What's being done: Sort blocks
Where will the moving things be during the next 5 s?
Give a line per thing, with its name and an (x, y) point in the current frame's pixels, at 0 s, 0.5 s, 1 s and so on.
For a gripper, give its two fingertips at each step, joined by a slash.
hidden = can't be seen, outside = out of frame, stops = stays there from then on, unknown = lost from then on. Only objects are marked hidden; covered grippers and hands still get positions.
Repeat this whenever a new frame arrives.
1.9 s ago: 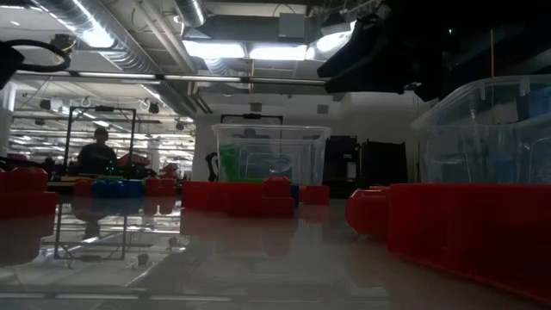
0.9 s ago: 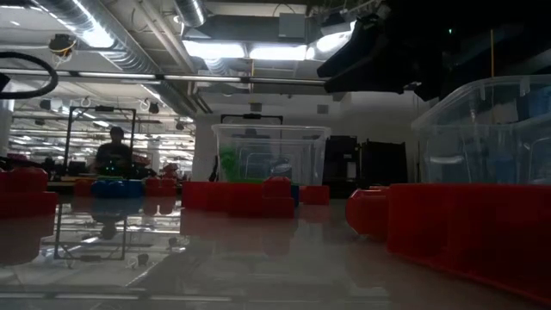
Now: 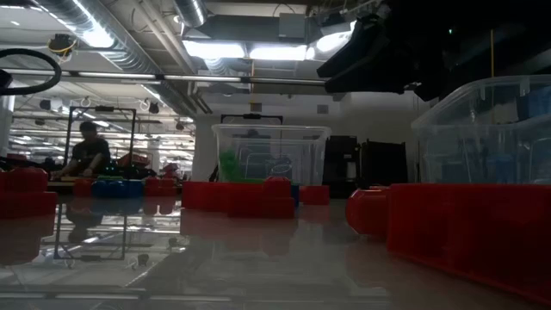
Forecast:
green block: hidden hidden hidden (101, 72) (185, 56) (229, 68) (251, 84) (253, 96) (249, 113) (244, 146) (241, 180)
robot's left gripper: outside outside (20, 105)/(20, 104) (131, 85)/(131, 84) (210, 62)/(210, 62) (243, 59)/(243, 58) (259, 98)/(260, 98) (262, 97)/(263, 96) (251, 98)/(256, 96) (239, 111)/(247, 108) (221, 75)/(223, 67)

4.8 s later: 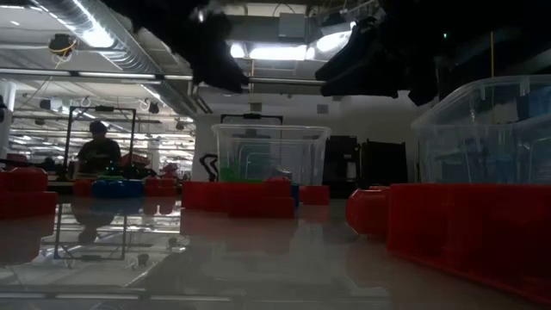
robot's left gripper: (240, 91)/(245, 85) (190, 85)/(186, 72) (178, 100)/(174, 89) (177, 102)/(173, 90) stops
robot's right gripper: (321, 92)/(315, 78) (358, 82)/(336, 81) (456, 136)/(430, 152) (456, 202)/(431, 202) (408, 203)/(395, 195) (388, 195)/(387, 194) (386, 168)/(376, 164) (402, 193)/(378, 184) (413, 227)/(389, 210) (406, 223)/(394, 215) (389, 202)/(388, 201)

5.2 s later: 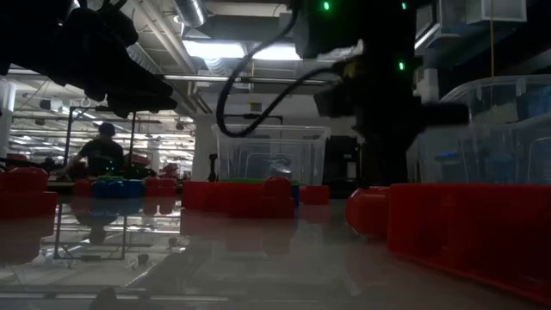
green block: hidden hidden hidden hidden hidden (367, 138) (301, 90) (279, 154) (267, 178) stops
robot's right gripper: (383, 180)/(383, 180) (456, 175)/(416, 172) (461, 195)/(420, 185) (463, 218)/(416, 203) (458, 216)/(416, 203) (379, 144)/(352, 130) (299, 102)/(295, 87) (291, 112)/(294, 100) (298, 113)/(293, 106) (331, 82)/(301, 81) (448, 124)/(372, 137)

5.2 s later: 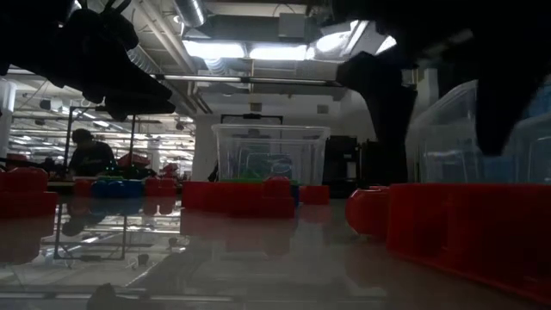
green block: hidden hidden hidden (350, 199) (347, 199) (344, 199) (345, 197) (329, 169) (303, 103) (286, 100) (287, 171)
robot's right gripper: (480, 154)/(388, 163) (431, 198)/(367, 184) (367, 179)/(332, 159) (376, 168)/(347, 153) (355, 198)/(352, 186) (340, 214)/(343, 202) (342, 212)/(340, 204) (324, 186)/(320, 181) (290, 102)/(288, 95) (274, 102)/(277, 94) (281, 110)/(283, 99)

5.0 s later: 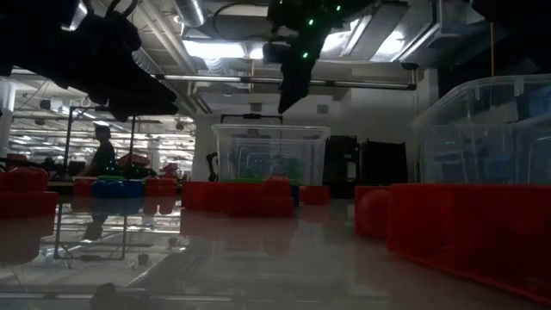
green block: (287, 171) (285, 180) (284, 185) stops
blue block: (117, 189) (117, 189) (117, 189) (117, 189) (114, 189) (108, 189) (105, 189) stops
robot's left gripper: (177, 111)/(176, 101) (176, 118)/(184, 117) (146, 139)/(157, 142) (131, 173)/(141, 178) (142, 183)/(150, 186) (155, 169)/(162, 171) (152, 165)/(152, 167) (151, 165)/(153, 169) (144, 175)/(136, 180) (146, 185)/(137, 192) (142, 189)/(136, 194)
robot's right gripper: (281, 110)/(283, 99) (297, 102)/(290, 91) (286, 119)/(278, 108) (283, 106)/(269, 91) (290, 101)/(267, 84) (292, 104)/(269, 86) (303, 127)/(278, 108) (304, 132)/(279, 113) stops

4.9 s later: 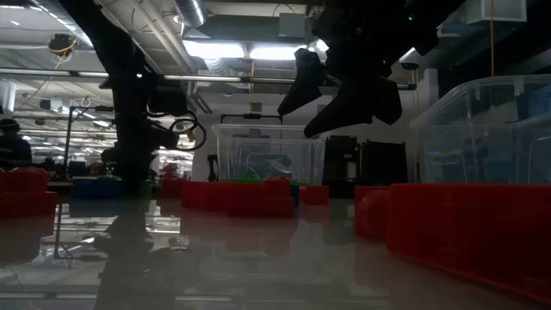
green block: (135, 189) (134, 187) (159, 144) (212, 89) (245, 88) (247, 165) (243, 171) stops
robot's left gripper: (143, 189)/(136, 194) (143, 183)/(137, 189) (174, 142)/(173, 149) (218, 68)/(223, 68) (254, 88)/(261, 85) (241, 100)/(250, 97) (160, 112)/(175, 117) (139, 154)/(156, 161) (137, 175)/(156, 182) (138, 178)/(158, 183) (145, 187)/(164, 188)
robot's right gripper: (304, 132)/(280, 113) (305, 133)/(280, 114) (306, 134)/(281, 115) (305, 133)/(280, 114) (305, 133)/(280, 114) (305, 133)/(280, 114) (305, 133)/(280, 114) (301, 141)/(276, 121) stops

